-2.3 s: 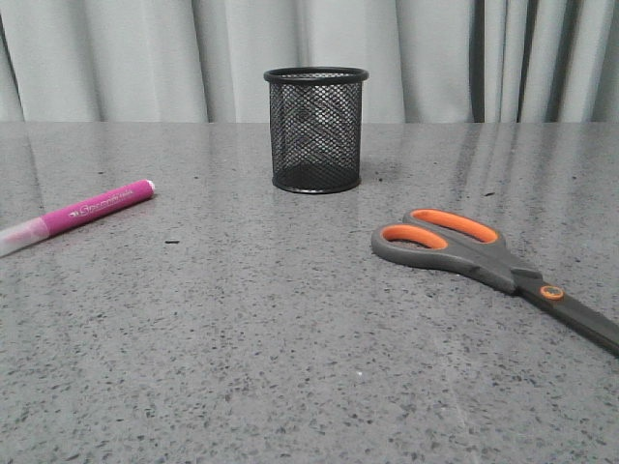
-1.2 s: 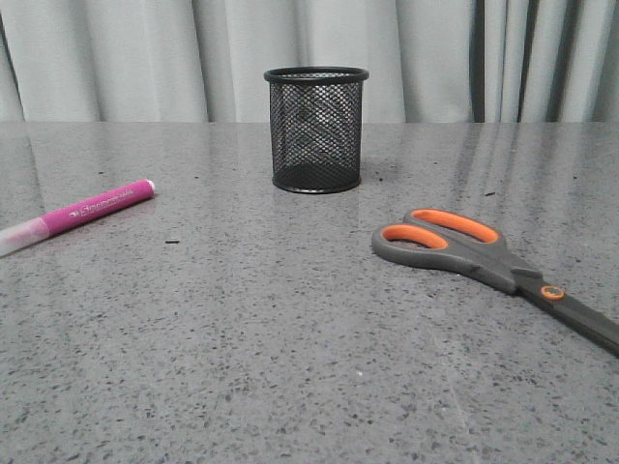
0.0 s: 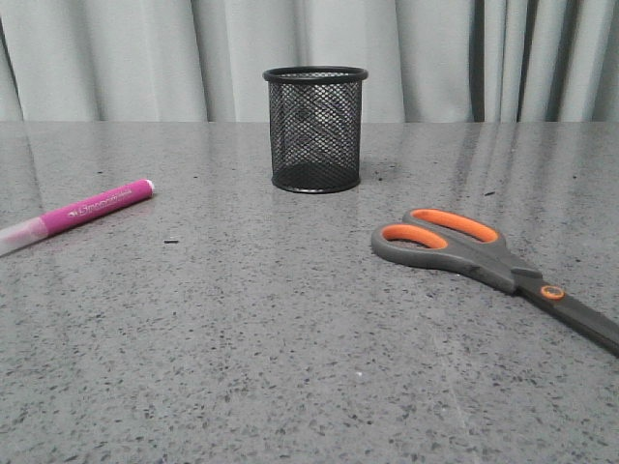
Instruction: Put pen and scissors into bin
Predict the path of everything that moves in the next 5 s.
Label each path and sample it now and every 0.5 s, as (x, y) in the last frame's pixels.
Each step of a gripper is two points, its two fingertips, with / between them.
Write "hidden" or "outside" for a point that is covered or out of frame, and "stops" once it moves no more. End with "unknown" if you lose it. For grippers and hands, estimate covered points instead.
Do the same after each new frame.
pink pen: (75, 218) (75, 218) (75, 218) (75, 218) (75, 218) (75, 218) hidden hidden (327, 44) (316, 106) (314, 111)
robot's left gripper: outside outside outside (57, 133)/(93, 133) (106, 220)/(139, 223) (118, 249)/(149, 257) (173, 114)/(182, 114) outside (362, 21)/(372, 18) (324, 1)/outside outside

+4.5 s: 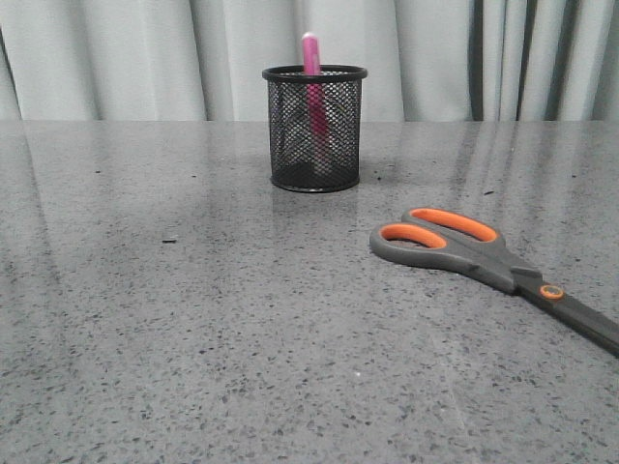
pink pen: (316, 106) (314, 111) (313, 113) (313, 113) (313, 113) (313, 113) (313, 113) (311, 113) (307, 112) stops
grey and orange scissors: (493, 267) (493, 267) (493, 267) (491, 267) (474, 269) (473, 128) (391, 18) (326, 31) (315, 70) (313, 72) (311, 75)
robot's left gripper: (324, 1)/outside outside stops
robot's right gripper: outside outside (423, 270)/(486, 243) (435, 331)/(498, 298) (443, 341)/(472, 326) (439, 263)/(467, 251) outside (279, 22)/(299, 19) (288, 62)/(310, 61) (280, 54)/(329, 52) outside

